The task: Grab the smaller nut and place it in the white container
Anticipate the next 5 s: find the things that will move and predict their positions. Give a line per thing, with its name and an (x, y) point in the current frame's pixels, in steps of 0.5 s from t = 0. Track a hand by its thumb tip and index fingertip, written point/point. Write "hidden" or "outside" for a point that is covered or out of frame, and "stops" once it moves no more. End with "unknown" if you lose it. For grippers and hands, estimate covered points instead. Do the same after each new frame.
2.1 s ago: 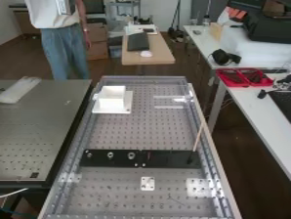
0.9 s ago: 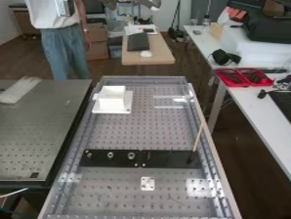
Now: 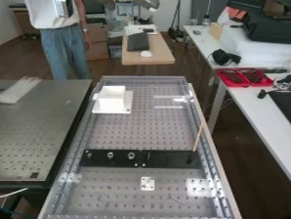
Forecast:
five-fingered robot hand: (112, 9)/(148, 1) (125, 34)/(157, 20) (104, 77)/(131, 74) (88, 114)/(108, 111) (85, 130)/(99, 128) (82, 145)/(92, 143) (84, 152)/(93, 150) (86, 156)/(93, 155) stops

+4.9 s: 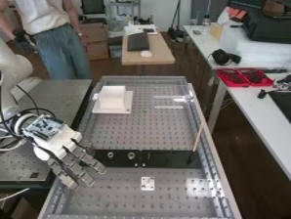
five-fingered robot hand: (86, 157)/(93, 155) (86, 157)/(93, 155) (86, 157)/(93, 156) (86, 157)/(93, 155) (90, 146)/(96, 145) (105, 114)/(112, 111) (121, 77)/(129, 73) (121, 73)/(129, 69) (119, 85)/(127, 82) (118, 89)/(130, 84) (130, 62)/(148, 57)
human hand in black glove on the left: (34, 46)/(31, 52) (35, 46)/(32, 53) (35, 46)/(32, 53) (35, 47)/(34, 54) (38, 41)/(39, 46) (44, 29)/(48, 31) (52, 21)/(57, 22) (53, 24)/(58, 27) (52, 29)/(56, 33) (52, 29)/(57, 33) outside
bare human hand on the right: (84, 48)/(86, 52) (84, 48)/(86, 52) (83, 48)/(86, 52) (83, 48)/(86, 52) (84, 48)/(86, 52) (83, 47)/(86, 51) (80, 44)/(82, 49) (77, 42)/(80, 46) (78, 42)/(81, 46) (82, 44)/(84, 49) (109, 35)/(117, 38)

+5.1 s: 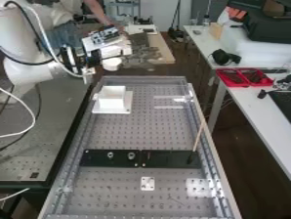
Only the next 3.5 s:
five-fingered robot hand: (133, 56)/(152, 50) (148, 25)/(175, 16) (151, 27)/(179, 17) (152, 27)/(181, 16) (152, 25)/(181, 15) (150, 25)/(179, 15) (146, 22)/(175, 12) (143, 19)/(173, 9)
bare human hand on the right: (116, 33)/(125, 35) outside outside outside outside outside outside (91, 45)/(94, 50)

